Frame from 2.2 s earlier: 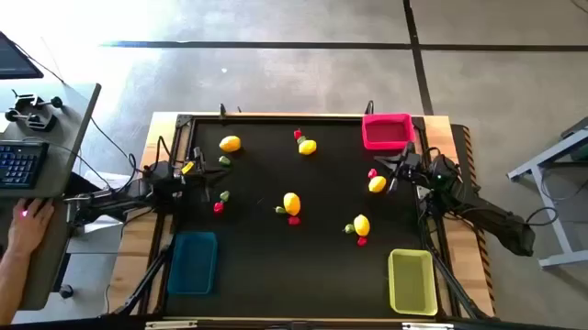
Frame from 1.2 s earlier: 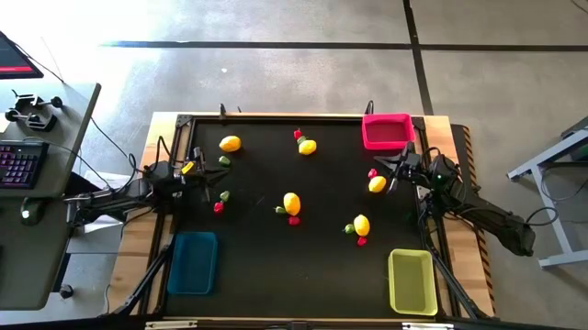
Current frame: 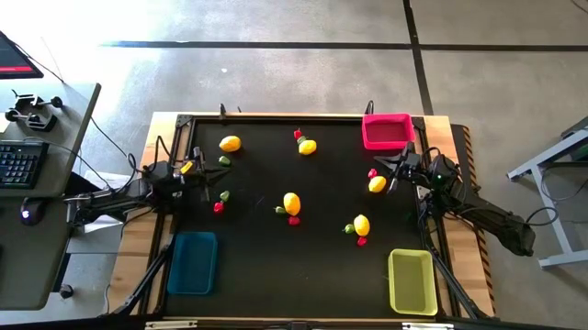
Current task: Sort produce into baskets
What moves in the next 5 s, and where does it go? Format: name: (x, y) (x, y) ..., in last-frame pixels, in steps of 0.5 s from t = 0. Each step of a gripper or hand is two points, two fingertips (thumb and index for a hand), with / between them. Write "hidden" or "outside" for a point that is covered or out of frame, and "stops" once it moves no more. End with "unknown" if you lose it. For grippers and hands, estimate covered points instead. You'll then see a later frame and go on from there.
left gripper: (230, 169)/(230, 171) (233, 177)/(233, 180) (235, 165)/(236, 168) (241, 171)/(242, 173) (248, 176)/(248, 179) (259, 172)/(258, 175) (273, 156)/(271, 158) (288, 136)/(286, 138) (291, 129)/(285, 140) (298, 130)/(288, 138) (299, 130)/(285, 140)

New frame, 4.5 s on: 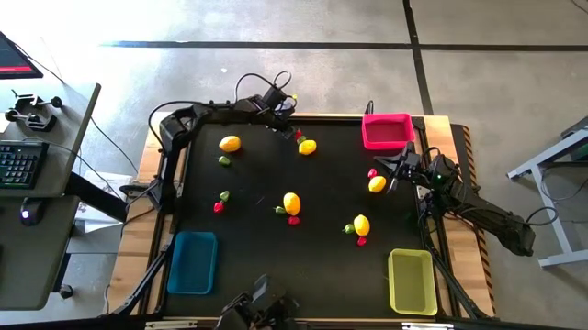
hand on the left: outside outside outside (243, 316)/(246, 299) (248, 313)/(258, 297) (254, 313)/(268, 298) (257, 316)/(272, 301) (260, 318)/(275, 304) (260, 317)/(276, 303) (260, 312)/(275, 299) (262, 308)/(275, 295)

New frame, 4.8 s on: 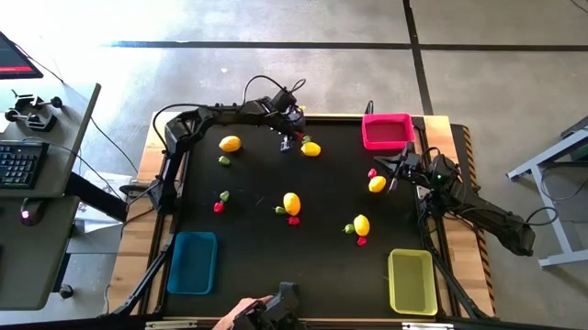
red strawberry: (300, 136) hidden hidden hidden hidden hidden hidden (248, 197) hidden hidden hidden
left gripper: (303, 133)/(296, 140) (303, 133)/(296, 140) (303, 134)/(296, 140) (302, 134)/(297, 139) (296, 132)/(291, 138) (290, 131)/(285, 136) (281, 139)/(275, 144) (257, 186)/(250, 191) (221, 240)/(214, 242) (201, 256)/(193, 257) (200, 257)/(193, 260)
hand on the left: (259, 310)/(274, 296) (265, 305)/(277, 292) (272, 299)/(281, 289) (278, 294)/(284, 285) (267, 306)/(273, 297) (255, 317)/(263, 308) (246, 326)/(254, 317) outside outside outside outside

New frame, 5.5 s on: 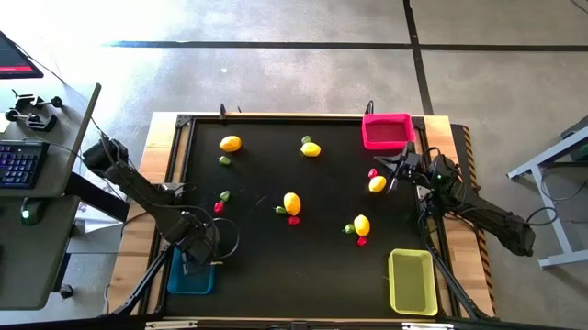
left gripper: (205, 256)/(187, 262) (220, 241)/(201, 246) (262, 189)/(249, 200) (276, 155)/(270, 164) (279, 154)/(276, 158) (281, 152)/(280, 156) (283, 148)/(282, 151) stops
right gripper: (374, 159)/(375, 157) (374, 159)/(375, 157) (374, 159)/(375, 157) (374, 159)/(375, 157) (374, 159)/(375, 156) (372, 167)/(373, 162) (368, 181)/(369, 173) (367, 187)/(369, 176) (370, 191)/(371, 175) (374, 192)/(374, 176) (378, 192)/(379, 177)

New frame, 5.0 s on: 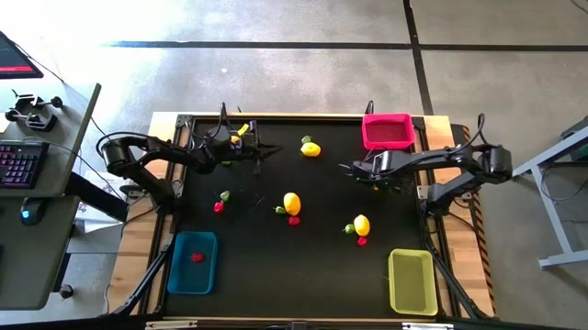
yellow lemon: (377, 184) hidden hidden hidden (393, 127) (395, 123) (398, 119) (398, 121) (394, 124) stops
right gripper: (378, 192)/(379, 177) (378, 190)/(379, 178) (373, 171)/(375, 159) (382, 147)/(390, 140) (386, 129)/(400, 126) (389, 122)/(402, 124) (391, 116)/(403, 123) (390, 117)/(403, 125) (385, 117)/(400, 127) (382, 115)/(399, 124) (372, 120)/(391, 120)

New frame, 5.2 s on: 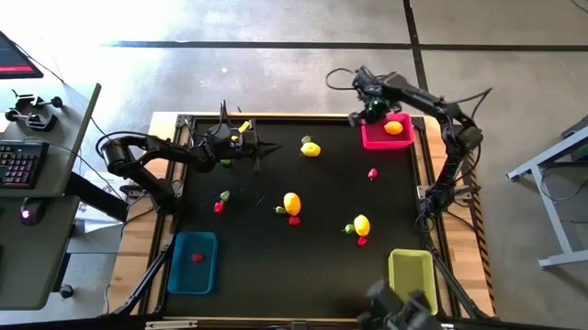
right gripper: (367, 124)/(386, 119) (348, 162)/(360, 149) (351, 200)/(352, 182) (356, 231)/(349, 214) (353, 234)/(347, 221) (350, 232)/(345, 224) (355, 235)/(351, 228) (376, 245)/(371, 239) (396, 255)/(390, 249) (402, 265)/(396, 259) (402, 266)/(394, 259)

